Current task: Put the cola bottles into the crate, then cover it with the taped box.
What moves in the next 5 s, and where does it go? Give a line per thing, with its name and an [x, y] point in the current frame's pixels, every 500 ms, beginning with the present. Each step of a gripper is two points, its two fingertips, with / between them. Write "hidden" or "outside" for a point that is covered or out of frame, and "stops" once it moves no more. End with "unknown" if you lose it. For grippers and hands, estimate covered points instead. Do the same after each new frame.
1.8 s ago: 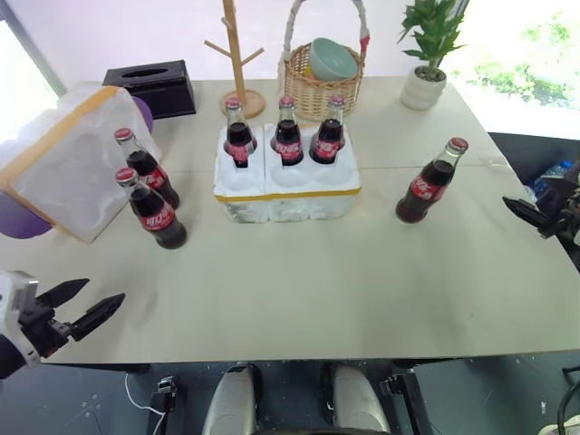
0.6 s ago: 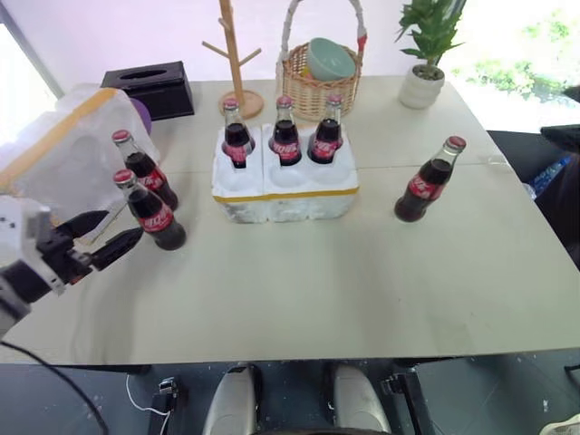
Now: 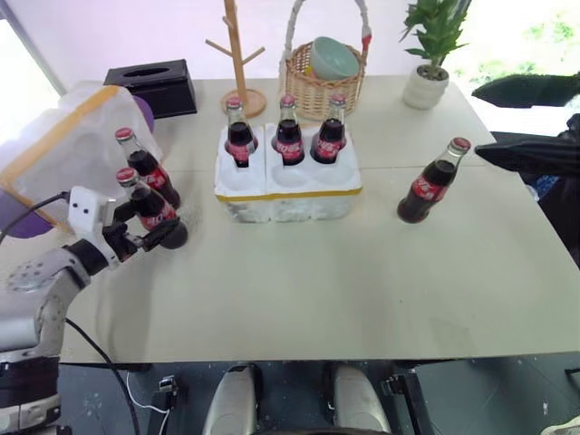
glass cola bottle: [154, 212] [187, 193] [252, 157] [293, 150] [298, 161] [303, 162] [307, 160] [307, 160] [304, 160] [302, 160] [299, 160]
glass cola bottle: [149, 172] [154, 170] [154, 170] [156, 169] [158, 169] [162, 167] [168, 167] [186, 134] [223, 131] [248, 157] [245, 163]
glass cola bottle: [430, 184] [435, 185] [437, 185] [437, 185] [437, 185] [442, 187] [446, 188] [447, 188] [444, 187] [440, 186] [438, 185]
white foam box with yellow tape: [72, 161] [78, 158] [78, 157] [79, 157] [81, 156] [84, 154] [88, 152] [89, 151] [85, 151] [82, 152] [80, 154]
left gripper: [147, 199]/[180, 218] [190, 191]/[218, 210] [257, 159]/[280, 176] [296, 143]/[318, 164] [224, 172]/[251, 193] [166, 172]/[192, 188] [166, 163]/[190, 176] [190, 140]/[215, 155] [227, 139]/[249, 157] [250, 154]/[270, 175] [206, 119]/[227, 150]
right gripper: [471, 93]/[474, 150] [454, 117]/[456, 172] [443, 128]/[440, 179] [438, 129]/[430, 175] [431, 130]/[422, 174] [427, 129]/[418, 172] [426, 129]/[418, 171] [426, 133]/[418, 176] [429, 136]/[417, 179] [429, 137]/[415, 179] [426, 141]/[411, 183]

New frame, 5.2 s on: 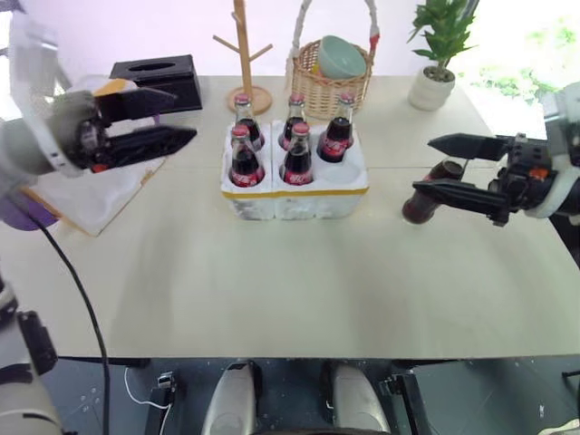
glass cola bottle: [245, 162] [250, 161] [246, 162] [244, 162] [238, 163] [239, 162] [237, 162] [237, 162] [232, 163] [235, 161] [238, 160]
glass cola bottle: [437, 184] [440, 186] [437, 185] [435, 172] [425, 108] [371, 120] [334, 154] stops
white foam box with yellow tape: [78, 155] [84, 153] [80, 155] [78, 156] [71, 159] [72, 158] [71, 160] [71, 160] [65, 159] [68, 156] [72, 154]
left gripper: [178, 97]/[198, 132] [267, 172]/[278, 213] [279, 173]/[293, 213] [279, 172]/[293, 212] [258, 173]/[274, 211] [248, 171]/[267, 208] [242, 169]/[263, 205] [40, 217]/[57, 239] outside [32, 197]/[46, 218] [37, 194]/[45, 210]
right gripper: [427, 143]/[411, 185] [492, 231]/[459, 255] [472, 203]/[434, 212] [443, 172]/[408, 177] [418, 103]/[384, 110] [365, 117]/[333, 129] [336, 148]/[304, 168] [407, 119]/[386, 153] [425, 92]/[411, 133] [440, 90]/[422, 129] [447, 88]/[427, 126]

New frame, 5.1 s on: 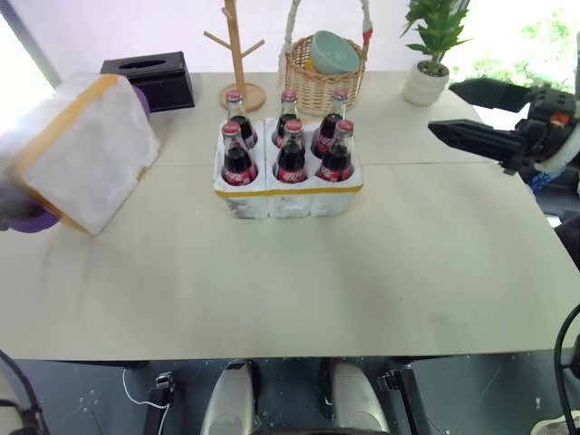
white foam box with yellow tape: [72, 153] [102, 93] [151, 42] [270, 73] [277, 78] [280, 79] [285, 82] [289, 89] [288, 107] [294, 121] [298, 123]
left gripper: [38, 194]/[44, 208] [54, 145]/[61, 161] [91, 94]/[97, 109] [191, 73]/[195, 82] [195, 76]/[199, 86] [195, 77]/[199, 86] [197, 80]/[200, 89] [202, 90]/[206, 99] [208, 100]/[212, 109] [214, 112]/[220, 125] [216, 122]/[228, 150]
right gripper: [448, 87]/[428, 125] [450, 99]/[430, 137] [450, 116]/[430, 153] [443, 150]/[423, 185] [432, 156]/[412, 188] [422, 154]/[402, 185] [421, 155]/[401, 183] [423, 156]/[404, 181] [423, 155]/[402, 178] [418, 156]/[396, 180] [411, 166]/[390, 190]

